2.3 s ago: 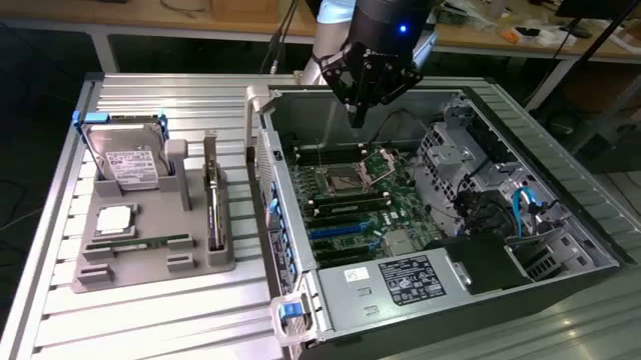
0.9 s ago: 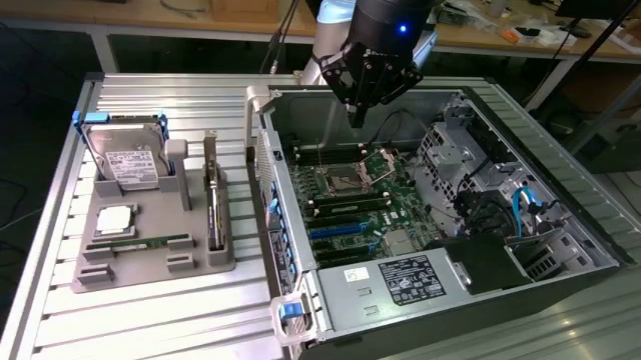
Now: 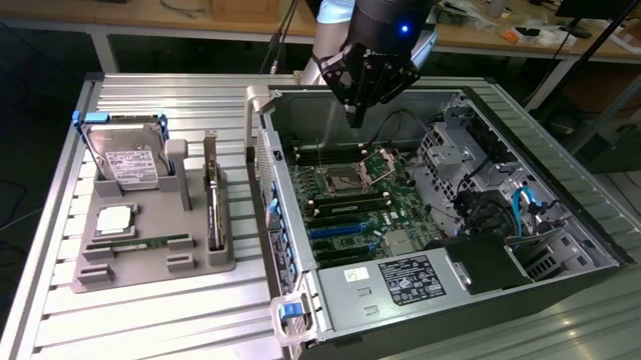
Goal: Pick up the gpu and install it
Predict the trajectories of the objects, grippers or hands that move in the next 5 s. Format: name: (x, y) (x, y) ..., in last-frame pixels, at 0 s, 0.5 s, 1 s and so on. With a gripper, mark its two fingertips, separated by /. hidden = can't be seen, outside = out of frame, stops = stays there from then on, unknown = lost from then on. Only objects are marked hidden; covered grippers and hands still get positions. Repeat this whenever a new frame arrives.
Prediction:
gripper: (352, 119)/(352, 119) (349, 119)/(349, 119) (344, 119)/(344, 119) (339, 119)/(338, 119) (332, 120)/(332, 120) (325, 120)/(325, 120) (317, 121)/(317, 121) (309, 121)/(308, 121) (300, 122)/(300, 122) (290, 122)/(290, 122) (277, 123)/(276, 123)

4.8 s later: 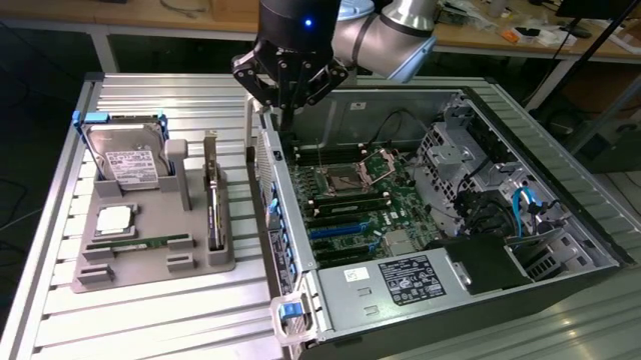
gripper: (281, 123)/(281, 123) (270, 124)/(270, 124) (259, 124)/(258, 124) (246, 125)/(246, 125) (233, 126)/(233, 126) (222, 126)/(221, 127) (211, 127)/(211, 127) (205, 128)/(205, 128) stops

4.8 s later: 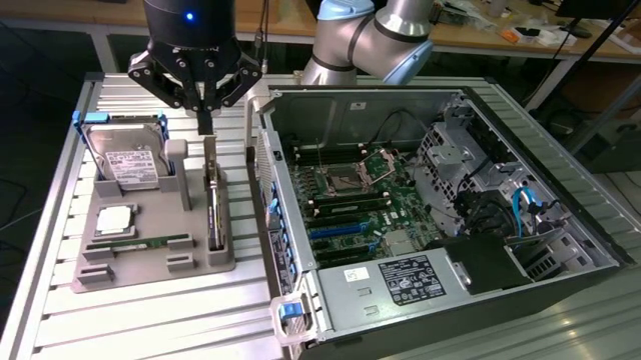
gripper: (205, 128)/(205, 128) (212, 127)/(198, 128) (216, 127)/(193, 128) (216, 127)/(193, 128) (215, 127)/(194, 128) (205, 128)/(205, 128) (205, 128)/(205, 128) (205, 128)/(205, 128) (205, 128)/(205, 128) (209, 128)/(201, 128) (219, 126)/(190, 128)

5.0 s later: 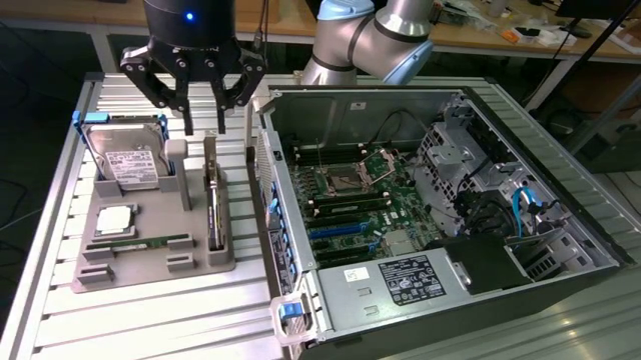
gripper: (219, 126)/(190, 128) (229, 124)/(179, 126) (233, 122)/(174, 125) (233, 122)/(174, 125) (233, 122)/(174, 125) (233, 122)/(174, 125) (232, 121)/(174, 126) (232, 122)/(174, 126) (233, 124)/(174, 128) (233, 128)/(175, 132) (233, 132)/(176, 136)

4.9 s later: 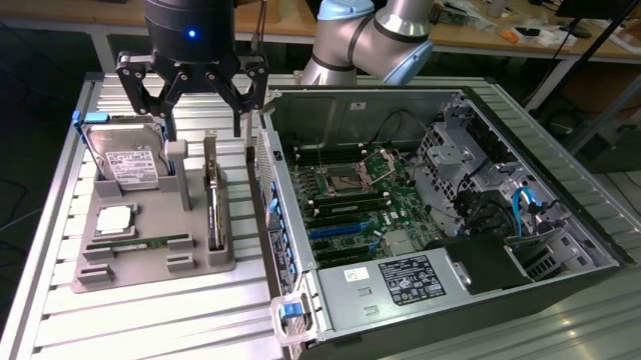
gripper: (233, 131)/(176, 135) (233, 135)/(177, 140) (233, 140)/(178, 144) (233, 144)/(179, 149) (234, 148)/(180, 153) (234, 153)/(181, 158) (234, 157)/(182, 162) (234, 161)/(183, 166) (234, 165)/(184, 170) (235, 169)/(184, 174) (235, 173)/(185, 179)

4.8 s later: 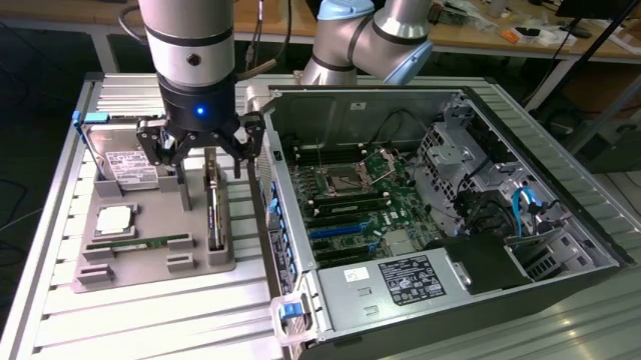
gripper: (235, 171)/(185, 177) (235, 176)/(186, 181) (235, 180)/(187, 186) (235, 184)/(188, 190) (236, 188)/(189, 193) (236, 192)/(190, 198) (236, 195)/(191, 201) (236, 195)/(191, 201) (236, 195)/(191, 201) (233, 196)/(194, 201) (229, 198)/(198, 202)

